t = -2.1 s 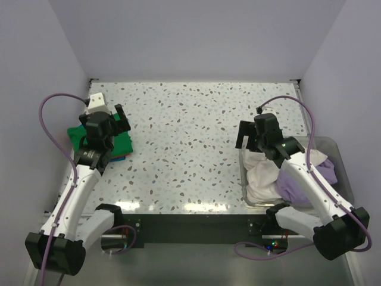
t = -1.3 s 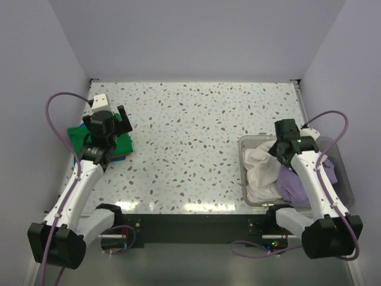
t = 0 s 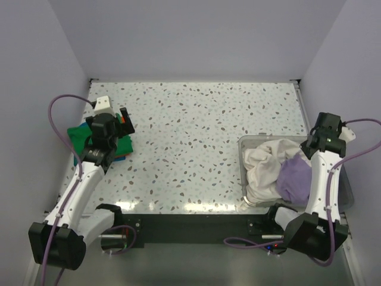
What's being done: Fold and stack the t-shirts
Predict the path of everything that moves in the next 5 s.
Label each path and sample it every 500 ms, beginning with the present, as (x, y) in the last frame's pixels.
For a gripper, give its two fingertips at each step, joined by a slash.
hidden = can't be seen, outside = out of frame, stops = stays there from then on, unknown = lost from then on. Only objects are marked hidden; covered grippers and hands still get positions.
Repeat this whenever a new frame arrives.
purple t-shirt: (304, 179) (304, 179) (305, 172) (311, 146) (317, 120) (268, 75) (195, 100) (173, 120) (171, 133) stops
robot's left gripper: (107, 126)/(128, 121) (113, 126)/(134, 121) (114, 125)/(135, 120) (116, 120)/(136, 116) (113, 117)/(134, 111) (109, 114)/(131, 109) (104, 112)/(126, 107) (122, 125)/(142, 121) (135, 136)/(152, 133) (146, 136)/(160, 132) (151, 138)/(164, 134)
robot's right gripper: (308, 153)/(308, 154) (300, 168)/(312, 185) (297, 177)/(305, 190) (317, 155)/(317, 156) (329, 105)/(330, 106) (275, 37)/(276, 37) (198, 52)/(199, 52) (209, 104)/(224, 109) (199, 113)/(211, 115) (202, 127)/(212, 128) (203, 128)/(213, 128)

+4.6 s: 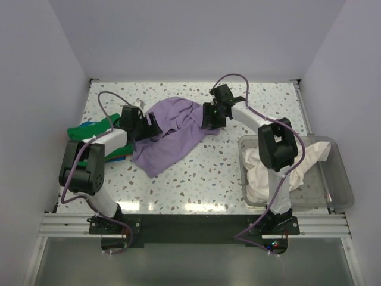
purple t-shirt: (171, 133) (171, 133) (171, 133) (173, 132) (171, 106) (175, 84) (197, 89) (219, 116) (223, 122) stops
robot's left gripper: (149, 136)/(162, 132) (152, 138)/(164, 134) (157, 134)/(159, 133) (149, 110)/(149, 110) (120, 65)/(120, 65) (100, 47)/(100, 47) (106, 56)/(106, 56) (143, 113)/(158, 111) (150, 121)/(163, 119) (156, 123)/(168, 121) (158, 121)/(167, 119)
robot's right gripper: (202, 127)/(212, 128) (203, 128)/(213, 128) (208, 128)/(208, 128) (215, 107)/(215, 107) (242, 71)/(242, 71) (275, 24)/(275, 24) outside (239, 77)/(255, 84) (204, 97)/(220, 98) (200, 163)/(212, 161) (207, 166)/(217, 164)

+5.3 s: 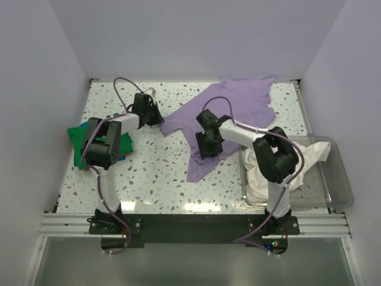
purple t-shirt: (223, 120) (210, 113) (201, 114) (199, 115) (197, 113) (194, 109) (189, 103) (188, 102) (190, 107) (191, 109) (193, 110)
robot's left gripper: (163, 121)/(163, 120) (142, 110)/(143, 110) (146, 114)/(146, 114) (147, 111)/(147, 111) (146, 110)/(147, 110) (137, 101)/(137, 101) (125, 77)/(125, 77) (121, 76)/(121, 76) (151, 109)/(162, 108) (140, 124)/(150, 122) (141, 137)/(148, 136)
robot's right gripper: (203, 158)/(212, 156) (195, 134)/(204, 131) (216, 130)/(229, 127) (215, 158)/(226, 158) (215, 162)/(222, 162) (220, 143)/(220, 143) (234, 83)/(234, 83) (246, 80)/(246, 80) (248, 96)/(248, 96) (253, 104)/(253, 104) (264, 104)/(264, 104)

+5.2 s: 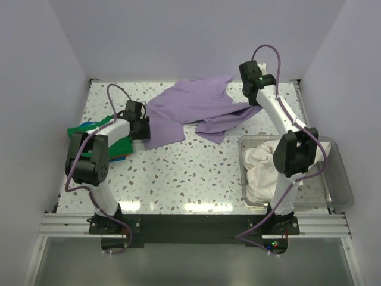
purple t-shirt: (194, 111) (194, 111) (194, 111) (194, 110) (202, 99) (248, 99) (247, 111) (205, 100) (181, 106) (184, 115) (192, 117)
robot's left gripper: (143, 138)/(150, 138) (143, 145)/(150, 144) (147, 145)/(149, 145) (147, 133)/(147, 133) (122, 68)/(122, 68) (67, 6)/(67, 6) (138, 81)/(138, 81) (139, 82)/(139, 82) (140, 91)/(140, 91) (145, 118)/(147, 117) (142, 138)/(152, 135)
robot's right gripper: (264, 104)/(264, 104) (262, 106)/(262, 106) (261, 106)/(261, 106) (258, 107)/(258, 107) (264, 72)/(264, 72) (298, 28)/(298, 28) (254, 49)/(254, 49) (185, 32)/(185, 32) (205, 31)/(205, 31) (247, 83)/(247, 83) (252, 82)/(252, 82)

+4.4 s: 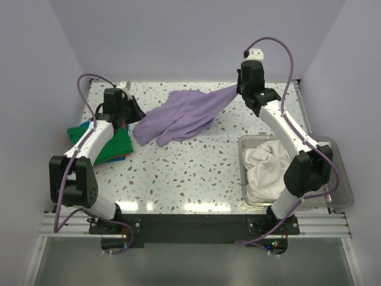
purple t-shirt: (183, 115) (192, 117) (192, 117) (194, 116) (201, 118) (204, 124) (205, 125) (205, 125) (205, 125) (205, 124) (200, 129)
robot's left gripper: (144, 116)/(145, 115) (143, 138)/(152, 135) (142, 144)/(151, 141) (148, 139)/(148, 139) (138, 105)/(138, 105) (140, 106)/(145, 103) (147, 116)/(156, 113) (139, 118)/(152, 115) (150, 118)/(152, 118) (133, 110)/(135, 109) (143, 120)/(147, 117)
robot's right gripper: (245, 83)/(245, 83) (252, 82)/(252, 82) (253, 81)/(253, 81) (253, 81)/(253, 81) (271, 75)/(271, 75) (259, 84)/(259, 84) (252, 96)/(252, 96) (252, 100)/(252, 100) (253, 99)/(253, 99) (270, 93)/(270, 93) (263, 97)/(263, 97)

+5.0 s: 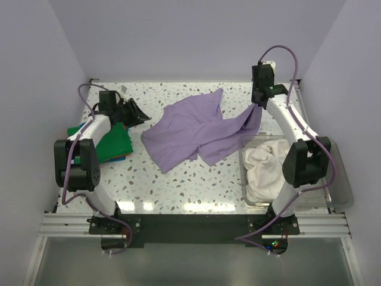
purple t-shirt: (199, 130) (201, 130) (202, 129) (204, 126) (204, 125) (204, 125) (204, 125) (204, 125) (198, 128) (192, 132) (192, 132)
robot's left gripper: (144, 121)/(149, 118) (151, 150)/(162, 147) (157, 124)/(167, 121) (153, 123)/(164, 120) (169, 140)/(179, 141) (174, 147)/(182, 148) (176, 144)/(179, 144) (175, 146)/(175, 146) (172, 154)/(172, 154) (158, 150)/(169, 150) (157, 148)/(167, 148)
robot's right gripper: (262, 98)/(262, 98) (259, 100)/(259, 100) (258, 104)/(258, 104) (259, 103)/(259, 103) (257, 104)/(257, 104) (257, 105)/(257, 105) (256, 106)/(256, 106) (256, 107)/(256, 107) (254, 110)/(254, 110) stops

